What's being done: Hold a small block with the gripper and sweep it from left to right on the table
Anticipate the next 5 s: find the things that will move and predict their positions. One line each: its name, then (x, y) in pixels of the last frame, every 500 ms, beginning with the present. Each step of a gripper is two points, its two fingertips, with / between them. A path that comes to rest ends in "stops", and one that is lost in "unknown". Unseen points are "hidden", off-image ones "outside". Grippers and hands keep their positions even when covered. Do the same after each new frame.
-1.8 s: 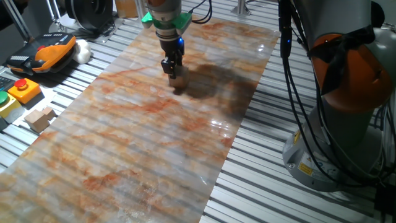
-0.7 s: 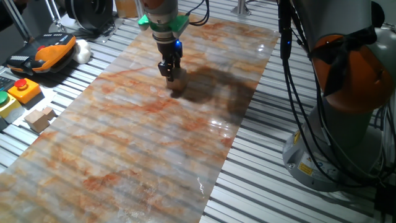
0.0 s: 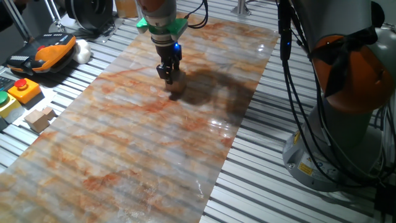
small wooden block: (176, 82) (175, 84) (174, 85) (173, 86) (173, 88) (173, 90) (172, 92) (171, 94) (171, 96) (170, 98) (170, 100)
gripper: (170, 82)/(177, 73) (169, 83)/(176, 73) (168, 84)/(175, 75) (168, 86)/(175, 77) (167, 88)/(175, 79) (166, 90)/(174, 80) (166, 93)/(174, 83) (164, 95)/(173, 85) (164, 96)/(173, 87) (163, 99)/(172, 90) (163, 101)/(173, 92)

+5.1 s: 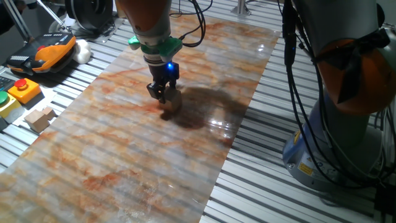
small wooden block: (170, 101) (170, 103) (170, 104) (170, 105) (170, 105) (170, 105) (170, 106) (169, 108) (168, 111) (168, 113) (167, 115)
gripper: (163, 101)/(173, 92) (162, 103)/(172, 94) (162, 105)/(172, 96) (162, 106)/(172, 97) (162, 106)/(172, 96) (162, 106)/(172, 96) (162, 106)/(172, 97) (161, 108)/(171, 98) (161, 112)/(171, 102) (160, 114)/(171, 105) (160, 117)/(171, 107)

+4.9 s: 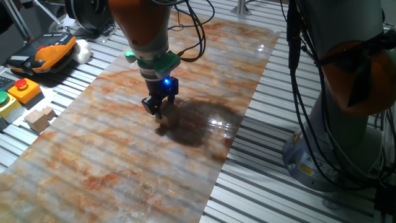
gripper: (160, 116)/(171, 107) (160, 119)/(171, 109) (160, 120)/(171, 111) (159, 120)/(171, 111) (160, 120)/(172, 111) (157, 120)/(173, 109) (155, 118)/(174, 105) (154, 106)/(173, 93) (156, 91)/(171, 81) (160, 85)/(170, 77) (163, 82)/(166, 80)

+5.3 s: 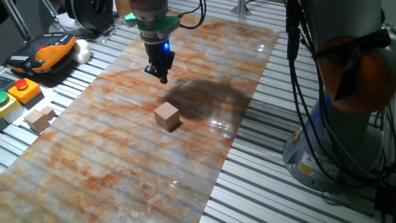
gripper: (164, 82)/(164, 82) (164, 82)/(164, 82) (164, 82)/(164, 82) (166, 77)/(166, 77) (172, 70)/(172, 70) (175, 74)/(175, 74) (176, 74)/(176, 74) (176, 74)/(176, 74) (182, 69)/(182, 69) (182, 73)/(182, 73) (182, 73)/(182, 73)

